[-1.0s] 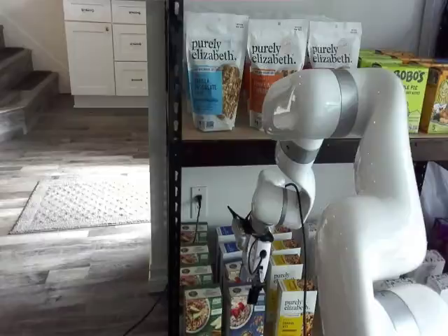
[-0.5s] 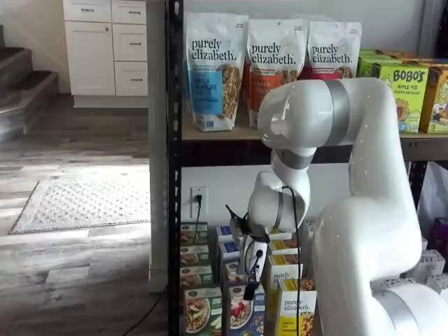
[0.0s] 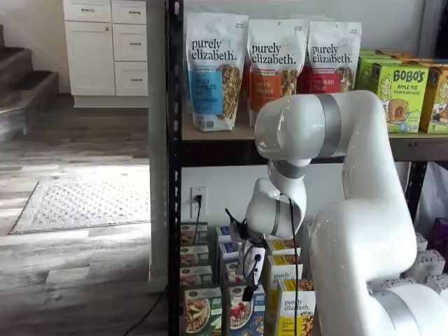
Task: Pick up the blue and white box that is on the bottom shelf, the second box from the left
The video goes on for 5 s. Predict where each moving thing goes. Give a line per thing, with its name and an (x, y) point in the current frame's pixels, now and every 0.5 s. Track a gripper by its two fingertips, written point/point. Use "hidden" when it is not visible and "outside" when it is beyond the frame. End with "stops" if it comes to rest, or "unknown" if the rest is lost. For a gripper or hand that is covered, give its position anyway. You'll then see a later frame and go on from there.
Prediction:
robot gripper: (247, 300)/(244, 288) (248, 302)/(244, 290) (249, 305)/(245, 293) (250, 308)/(246, 295) (250, 310)/(247, 298) (250, 311)/(247, 300) (249, 311)/(247, 302) (248, 311)/(247, 304) (248, 311)/(246, 304) (250, 313)/(249, 306) (252, 315)/(250, 308)

